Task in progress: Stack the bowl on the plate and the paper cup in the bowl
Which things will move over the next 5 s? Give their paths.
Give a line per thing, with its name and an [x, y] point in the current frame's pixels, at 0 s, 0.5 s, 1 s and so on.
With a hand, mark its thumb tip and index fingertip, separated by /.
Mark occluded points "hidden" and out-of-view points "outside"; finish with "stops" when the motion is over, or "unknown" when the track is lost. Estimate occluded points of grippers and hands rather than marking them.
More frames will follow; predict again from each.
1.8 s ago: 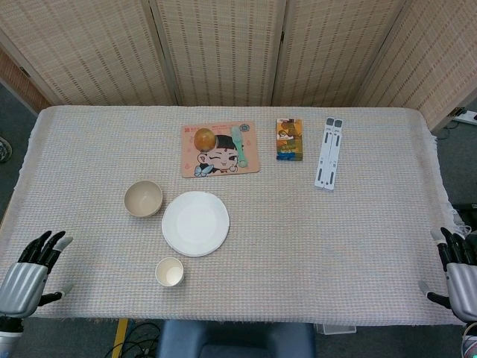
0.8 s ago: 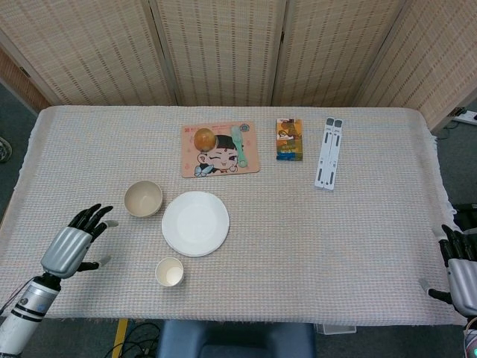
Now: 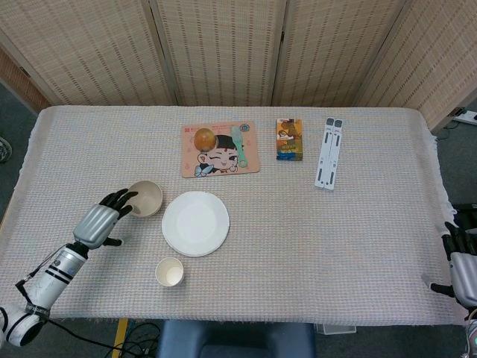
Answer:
beige bowl: [143, 199] [143, 199] [143, 199] [143, 199] [143, 199] [140, 199] [136, 198] [144, 201] [164, 211] [181, 215] [192, 217]
left robot hand: [131, 237]/[139, 212] [133, 229]/[142, 205] [133, 225]/[139, 207] [136, 222]/[139, 209] [138, 220]/[137, 211] [138, 218]/[136, 213] [139, 219]/[135, 214] [145, 224]/[144, 219] [160, 233]/[163, 228] [175, 236]/[179, 231] [186, 236]/[189, 232]

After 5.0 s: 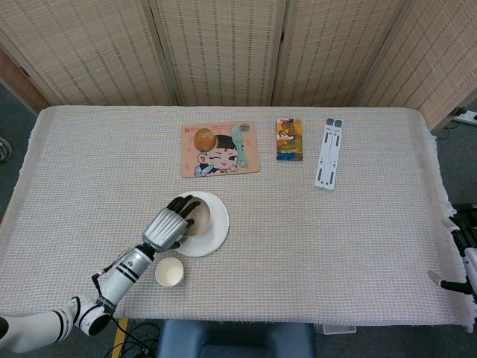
left robot hand: [186, 236]/[189, 232] [182, 238]/[186, 233] [183, 240]/[187, 234] [180, 239]/[190, 222] [166, 232]/[178, 205] [134, 258]/[146, 222] [124, 284]/[136, 242] [139, 294]/[153, 251] [153, 294]/[171, 252] [160, 291]/[180, 253] [163, 290]/[182, 255]

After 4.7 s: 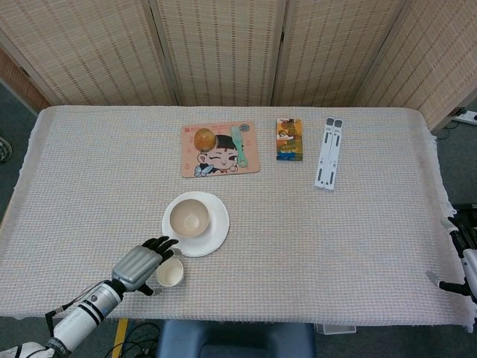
white paper cup: [170, 272] [170, 272] [170, 272] [169, 272] [163, 268] [165, 249] [175, 235] [184, 223] [190, 216] stops
left robot hand: [162, 290]/[181, 254] [164, 289]/[183, 256] [168, 288]/[186, 260] [168, 287]/[183, 261] [162, 283]/[178, 256] [166, 264]/[180, 236] [175, 250]/[189, 223] [184, 238]/[200, 211] [188, 230]/[203, 206] [190, 232]/[205, 208] [191, 233]/[209, 204]
right robot hand: [427, 271]/[440, 219] [427, 271]/[441, 218] [429, 271]/[443, 217] [428, 271]/[442, 217] [426, 271]/[439, 218] [426, 270]/[440, 217] [429, 268]/[443, 216] [434, 266]/[451, 213] [438, 263]/[457, 213] [441, 263]/[460, 213] [442, 262]/[461, 212]

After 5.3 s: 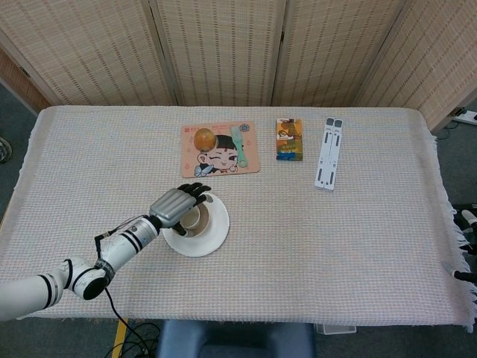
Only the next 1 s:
left robot hand: [191, 234]/[212, 201] [164, 240]/[179, 197] [82, 256]/[79, 212]
right robot hand: [443, 262]/[462, 212] [436, 265]/[453, 213] [425, 269]/[440, 218]

